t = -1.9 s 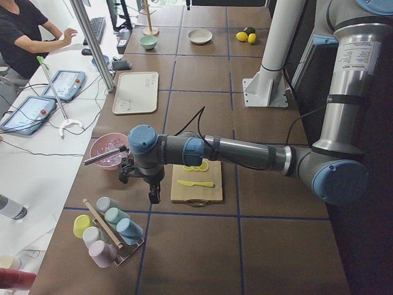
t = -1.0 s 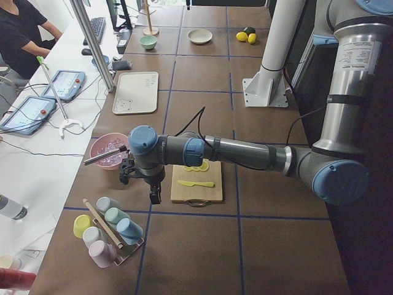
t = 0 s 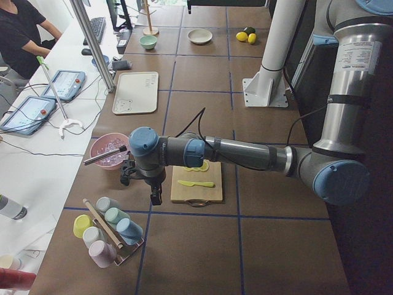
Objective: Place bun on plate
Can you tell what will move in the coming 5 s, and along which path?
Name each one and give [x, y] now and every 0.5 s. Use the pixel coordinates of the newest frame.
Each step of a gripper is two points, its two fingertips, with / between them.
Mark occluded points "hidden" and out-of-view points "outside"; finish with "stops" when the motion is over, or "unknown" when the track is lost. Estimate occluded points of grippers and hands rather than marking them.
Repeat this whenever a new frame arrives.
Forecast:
cream round plate: [200, 36] [200, 36] [200, 36] [200, 36] [199, 37] [196, 42] [188, 56] [179, 69] [179, 77] [183, 84] [185, 89]
robot's right gripper: [192, 19]/[192, 14] [194, 28]/[194, 23] [197, 32]/[197, 28] [199, 34]/[200, 30] [201, 34]/[201, 33] [193, 35]/[193, 34] [183, 48]/[183, 48] [183, 65]/[183, 65] [187, 77]/[187, 76] [191, 81]/[191, 81] [191, 81]/[192, 81]

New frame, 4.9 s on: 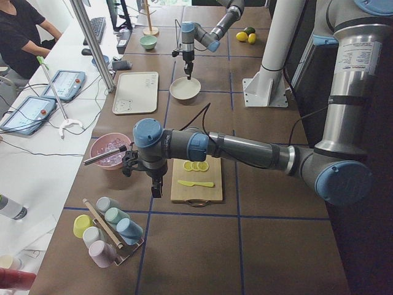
small white bun: hidden hidden hidden hidden [194, 149] [194, 149] [194, 149] [194, 149] [194, 149] [194, 149] [194, 136]
robot's left gripper: [160, 195]/[162, 174] [160, 194]/[162, 173] [162, 186]/[164, 166] [180, 155]/[182, 138] [190, 146]/[192, 131] [191, 146]/[194, 133] [190, 150]/[193, 137] [191, 155]/[193, 142] [190, 155]/[192, 142] [191, 155]/[193, 143] [195, 150]/[196, 145]
robot's right gripper: [191, 81]/[191, 81] [191, 82]/[192, 81] [185, 73]/[190, 69] [176, 51]/[182, 48] [178, 38]/[181, 36] [180, 34]/[183, 31] stops

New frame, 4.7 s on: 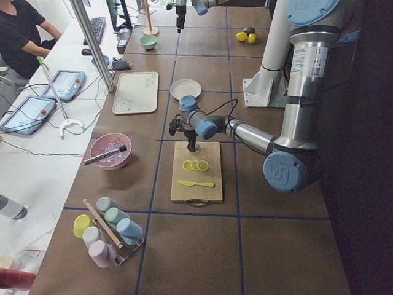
small white bun: [194, 149] [195, 127] [196, 104] [194, 91] [190, 87] stops
robot's left gripper: [193, 153]/[195, 145] [194, 142]/[195, 136] [193, 107]/[193, 102] [193, 94]/[194, 89] [188, 89]/[188, 85] [188, 91]/[188, 87] [189, 91]/[190, 87] [189, 92]/[190, 87] [189, 91]/[190, 82] [187, 88]/[188, 79] [183, 96]/[186, 86]

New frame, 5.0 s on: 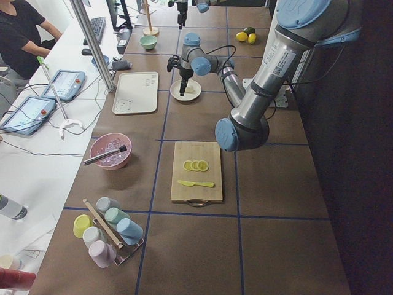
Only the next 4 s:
robot's left gripper: [183, 96]/[186, 86] [169, 125]/[175, 113] [157, 170]/[166, 153] [152, 201]/[161, 181] [156, 204]/[163, 184] [157, 203]/[163, 183] [157, 198]/[162, 178] [159, 199]/[164, 179] [161, 201]/[166, 180]
robot's right gripper: [182, 32]/[185, 29] [185, 27]/[187, 23] [187, 19]/[188, 15] [190, 11]/[189, 6] [193, 7]/[192, 2] stops

